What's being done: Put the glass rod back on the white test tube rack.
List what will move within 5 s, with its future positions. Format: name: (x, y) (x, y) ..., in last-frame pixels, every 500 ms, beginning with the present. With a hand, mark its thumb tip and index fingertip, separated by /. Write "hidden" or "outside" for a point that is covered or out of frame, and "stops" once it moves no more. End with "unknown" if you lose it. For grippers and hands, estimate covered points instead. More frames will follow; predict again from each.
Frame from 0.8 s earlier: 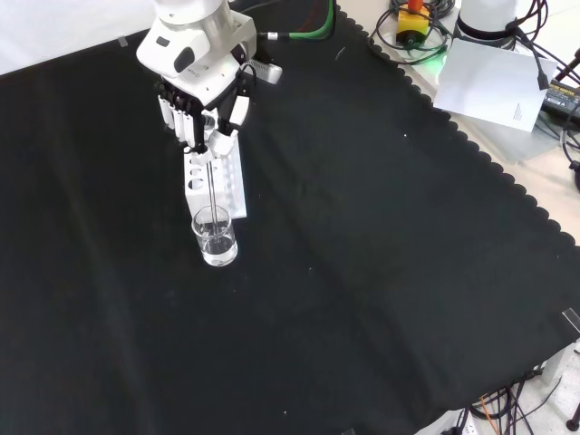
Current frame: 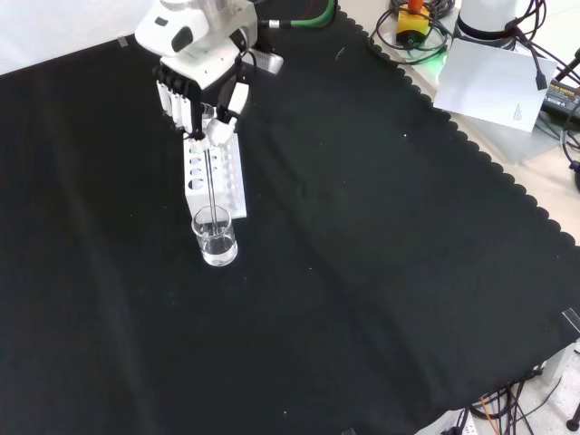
glass rod: (210, 182) (203, 152) (194, 121) (187, 97) (180, 73) (184, 72) (188, 83) (189, 89) (188, 90) (187, 94) (188, 103)
white five-fingered robot hand: (214, 139)/(199, 146) (209, 103)/(193, 109) (202, 71)/(185, 74) (195, 48)/(177, 50) (187, 26)/(169, 25) (190, 25)/(172, 25) (194, 36)/(176, 37) (193, 43)/(175, 44) (191, 45)/(173, 46) (189, 48)/(172, 50) (188, 59)/(172, 62)

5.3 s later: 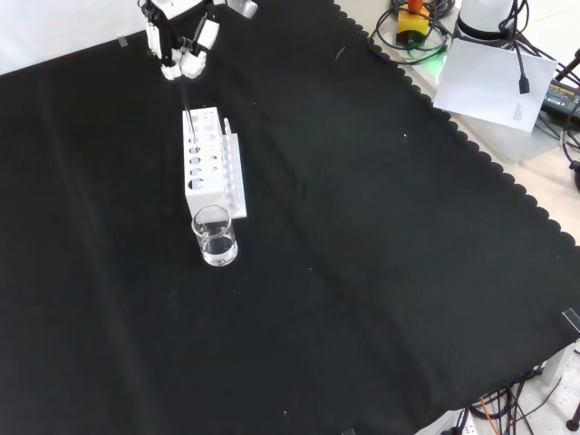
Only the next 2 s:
glass rod: (188, 112) (192, 121) stops
white five-fingered robot hand: (188, 71)/(172, 74) (192, 83)/(177, 87) (192, 85)/(177, 89) (201, 80)/(180, 84) (202, 75)/(176, 80)

